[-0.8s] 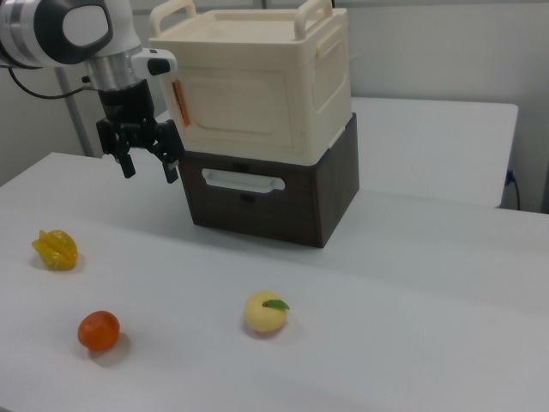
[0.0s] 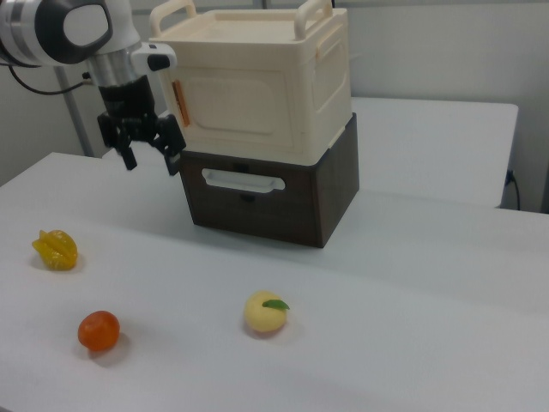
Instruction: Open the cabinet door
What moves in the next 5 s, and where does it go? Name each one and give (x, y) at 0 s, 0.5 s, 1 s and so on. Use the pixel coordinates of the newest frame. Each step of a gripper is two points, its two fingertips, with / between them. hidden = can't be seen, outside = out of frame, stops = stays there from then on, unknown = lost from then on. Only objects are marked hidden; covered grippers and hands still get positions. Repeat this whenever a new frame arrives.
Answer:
cream cabinet door with orange handle: (230, 106) (230, 106) (230, 106) (230, 106) (230, 106) (230, 106) (227, 108) (225, 110) (222, 112) (221, 114) (220, 120)
gripper: (174, 172)/(136, 167) (186, 124)/(151, 119) (196, 99)/(161, 96) (195, 103)/(169, 103) (186, 98)/(176, 99) (182, 99)/(177, 99) (173, 107)/(168, 107) (172, 115)/(149, 114) (167, 77)/(131, 75) (179, 63)/(144, 62) (179, 84)/(144, 83)

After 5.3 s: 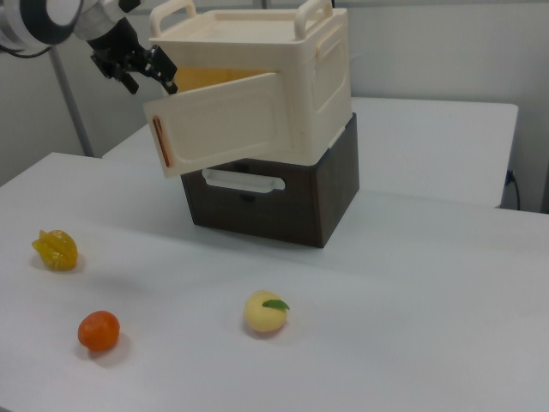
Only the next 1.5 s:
cream cabinet door with orange handle: (220, 123) (242, 130) (265, 137) (287, 144)
gripper: (174, 93)/(138, 91) (180, 118)/(143, 117) (177, 143)/(139, 138) (176, 180)/(138, 174)

